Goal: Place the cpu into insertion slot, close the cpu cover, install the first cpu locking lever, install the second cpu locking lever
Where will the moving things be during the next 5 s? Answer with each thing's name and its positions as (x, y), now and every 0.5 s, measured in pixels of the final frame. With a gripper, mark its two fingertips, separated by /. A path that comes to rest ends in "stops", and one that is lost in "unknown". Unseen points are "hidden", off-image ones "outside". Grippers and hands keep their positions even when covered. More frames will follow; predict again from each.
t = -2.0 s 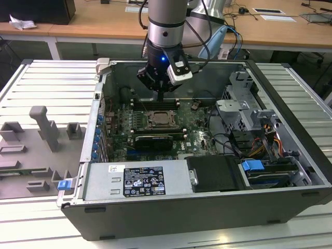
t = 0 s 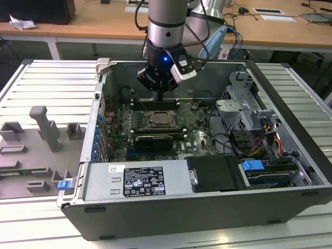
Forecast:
gripper: (159, 103)/(159, 103) (159, 103)/(159, 103) (159, 103)/(159, 103) (158, 103)/(158, 103) (155, 103)/(155, 103) (154, 103)/(154, 103) (153, 103)/(153, 103) (151, 103)/(151, 103) stops

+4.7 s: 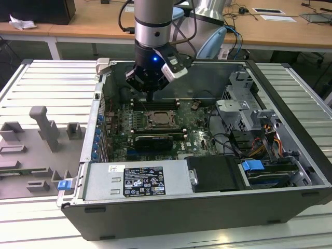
gripper: (149, 103)/(149, 104) (148, 104)/(148, 104) (148, 104)/(148, 104) (147, 104)/(147, 104) (146, 104)/(146, 104) (144, 104)/(144, 104) (142, 104)/(141, 104) (138, 104)/(138, 104) (138, 104)/(138, 104) (135, 104)/(134, 104) (134, 103)/(134, 103)

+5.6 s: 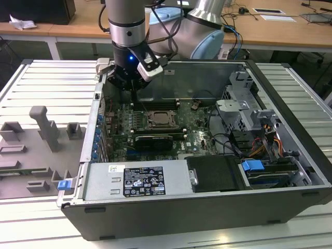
first metal CPU locking lever: (143, 104) (152, 105) (158, 106) (158, 106) (158, 106) (158, 106) (158, 106) (158, 106) (158, 107) (159, 108) (159, 110)
gripper: (134, 102)/(134, 102) (139, 101)/(139, 101) (147, 102)/(147, 102) (149, 102)/(149, 102) (150, 105)/(150, 105) (153, 106)/(152, 106) (156, 105)/(156, 105) (158, 105)/(158, 105) (161, 106)/(161, 106) (163, 107)/(163, 107) (165, 109)/(164, 109)

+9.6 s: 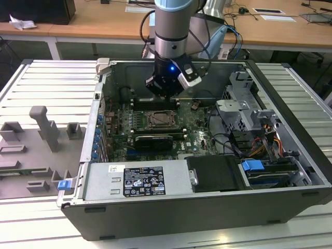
gripper: (166, 106)/(166, 106) (167, 104)/(166, 104) (167, 111)/(167, 111) (167, 116)/(167, 116) (168, 121)/(168, 121) (162, 124)/(162, 124) (156, 125)/(156, 125) (155, 128)/(155, 128) (151, 127)/(151, 127) (149, 128)/(149, 128) (148, 129)/(148, 129)

